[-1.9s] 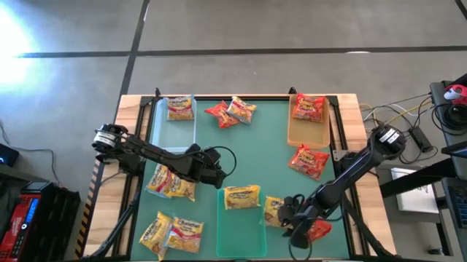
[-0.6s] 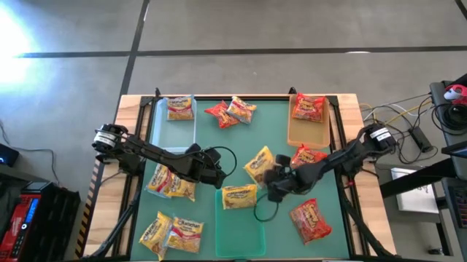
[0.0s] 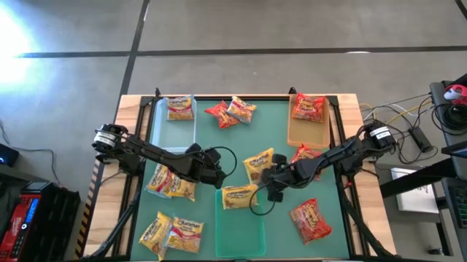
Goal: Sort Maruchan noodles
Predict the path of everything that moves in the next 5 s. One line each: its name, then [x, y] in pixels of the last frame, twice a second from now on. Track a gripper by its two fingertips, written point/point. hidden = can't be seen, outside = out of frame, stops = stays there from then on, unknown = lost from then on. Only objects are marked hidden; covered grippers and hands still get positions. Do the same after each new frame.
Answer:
yellow noodle packet: [260, 166] [259, 166] [258, 166] [255, 159] [255, 153] [255, 153] [253, 151] stops
robot's left gripper: [213, 154]/[218, 160] [214, 155]/[220, 160] [214, 155]/[220, 160] [215, 155]/[221, 161] [216, 155]/[222, 161] [239, 161]/[243, 168] [242, 159]/[246, 166] [241, 153]/[246, 160] [241, 152]/[247, 157] stops
robot's right gripper: [266, 180]/[266, 175] [250, 172]/[251, 168] [267, 186]/[267, 182] [261, 173]/[261, 171] [256, 170]/[256, 167] [271, 166]/[272, 163] [260, 168]/[260, 165] [261, 165]/[261, 163] [272, 161]/[272, 158] [272, 156]/[274, 150] [262, 145]/[267, 138]

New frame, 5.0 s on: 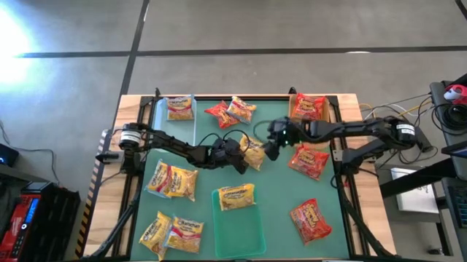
yellow noodle packet: [250, 152] [252, 152] [251, 151] [251, 151] [250, 151] [251, 151] [250, 151] [248, 149] [250, 149] [249, 189] [245, 203]
robot's left gripper: [239, 149]/[245, 154] [236, 150]/[241, 154] [235, 151]/[240, 155] [235, 151]/[241, 156] [236, 152]/[241, 156] [237, 151]/[242, 156] [234, 147]/[239, 152] [217, 143]/[223, 148] [213, 147]/[220, 151] stops
robot's right gripper: [262, 145]/[267, 138] [263, 133]/[269, 127] [261, 140]/[267, 134] [254, 147]/[260, 141] [252, 152]/[256, 147] [253, 156]/[256, 152] [253, 155]/[255, 152] [253, 153]/[254, 151] [255, 150]/[255, 147] [262, 197]/[259, 191] [251, 209]/[249, 203]

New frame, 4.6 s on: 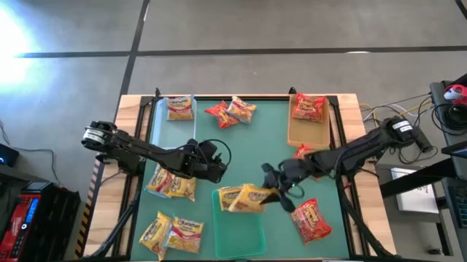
yellow noodle packet: [249, 199] [244, 204] [239, 209] [237, 214] stops
yellow noodle packet: [181, 183] [181, 183] [181, 183] [181, 183] [182, 183] [200, 174] [225, 159] stops
robot's left gripper: [214, 147]/[221, 152] [215, 151]/[221, 157] [216, 154]/[222, 160] [188, 162]/[194, 168] [157, 176]/[165, 180] [187, 180]/[194, 183] [214, 154]/[220, 157] [215, 153]/[220, 157] [213, 154]/[218, 159] [214, 156]/[218, 162] [216, 157]/[220, 163]
robot's right gripper: [260, 202]/[257, 196] [251, 210]/[249, 204] [250, 207]/[246, 198] [252, 193]/[250, 183] [250, 188]/[249, 180] [250, 188]/[250, 180] [250, 181]/[250, 173] [248, 160]/[249, 153] [239, 163]/[240, 157] [237, 159]/[237, 153] [238, 157]/[239, 151]

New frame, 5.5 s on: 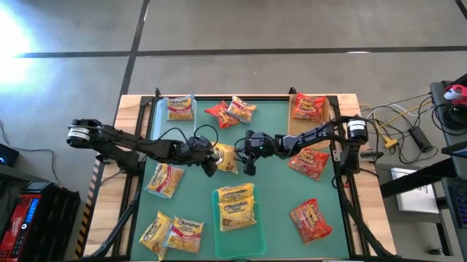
robot's left gripper: [214, 153]/[219, 158] [215, 153]/[219, 158] [209, 155]/[214, 160] [214, 154]/[218, 158] [218, 154]/[223, 158] [223, 159]/[230, 163] [219, 157]/[227, 162] [215, 158]/[224, 160] [218, 160]/[227, 161] stops

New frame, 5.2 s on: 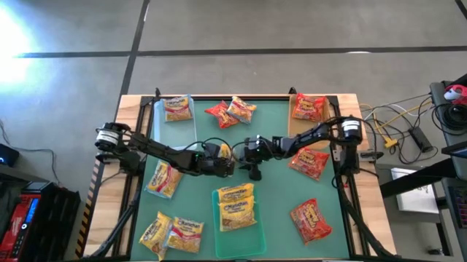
yellow noodle packet: [222, 157] [228, 149] [241, 139] [239, 180] [238, 214] [240, 222] [239, 228] [239, 234] stops
robot's left gripper: [223, 159]/[226, 160] [223, 150]/[225, 151] [235, 142]/[237, 144] [236, 197]/[236, 200] [232, 211]/[233, 213] [235, 217]/[236, 220] [233, 211]/[235, 220] [237, 176]/[241, 185] [239, 169]/[243, 176] [239, 165]/[244, 172] [230, 157]/[235, 164]
robot's right gripper: [239, 168]/[239, 162] [250, 166]/[250, 160] [265, 173]/[265, 167] [274, 183]/[274, 176] [275, 183]/[276, 176] [275, 183]/[276, 176] [276, 183]/[277, 176] [266, 150]/[268, 144] [256, 121]/[259, 115] [247, 104]/[251, 100] [244, 110]/[246, 105]

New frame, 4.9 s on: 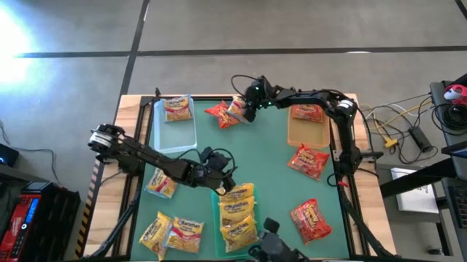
blue-edged noodle packet: [242, 110] [246, 125] [248, 143] [247, 146] stops
robot's left gripper: [232, 159]/[237, 165] [225, 152]/[231, 159] [222, 151]/[228, 157] [227, 148]/[232, 152] [225, 139]/[231, 143] [227, 142]/[233, 145] [227, 141]/[233, 144] [230, 143]/[236, 146] [232, 150]/[239, 151] [236, 146]/[244, 149] [237, 143]/[245, 145]
robot's right gripper: [243, 107]/[245, 102] [248, 125]/[250, 121] [249, 143]/[249, 138] [257, 146]/[257, 142] [258, 154]/[259, 150] [256, 153]/[258, 149] [256, 154]/[257, 151] [258, 158]/[259, 154] [259, 160]/[260, 156] stops

